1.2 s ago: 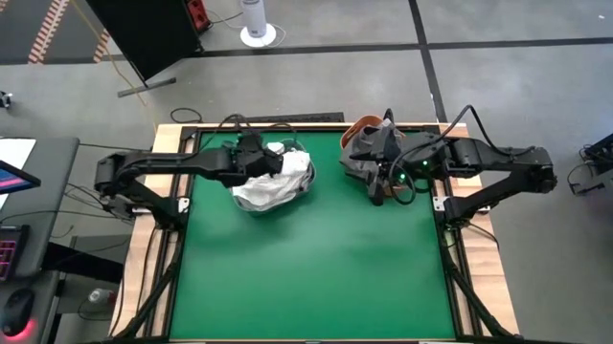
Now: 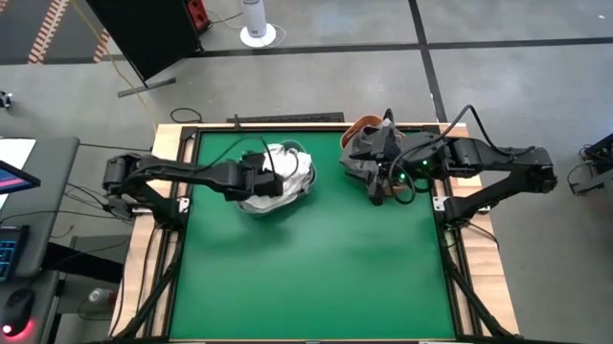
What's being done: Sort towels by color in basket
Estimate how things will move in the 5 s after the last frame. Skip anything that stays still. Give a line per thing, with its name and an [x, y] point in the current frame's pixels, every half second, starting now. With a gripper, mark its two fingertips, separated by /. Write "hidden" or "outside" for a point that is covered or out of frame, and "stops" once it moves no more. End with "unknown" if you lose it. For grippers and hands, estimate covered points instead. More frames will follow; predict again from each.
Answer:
robot's left gripper: [255, 164]/[266, 167] [259, 168]/[270, 171] [264, 140]/[276, 144] [272, 172]/[278, 177] [247, 172]/[249, 176] [239, 177]/[239, 179] [243, 188]/[243, 188] [244, 191]/[244, 191] [244, 192]/[244, 192] [246, 202]/[246, 202] [246, 202]/[246, 202]
robot's right gripper: [346, 173]/[350, 157] [346, 173]/[350, 157] [356, 173]/[360, 157] [380, 179]/[381, 167] [406, 179]/[403, 169] [413, 179]/[409, 171] [401, 186]/[398, 180] [392, 193]/[390, 187] [388, 197]/[387, 195] [385, 202]/[385, 199] [384, 203]/[384, 200]

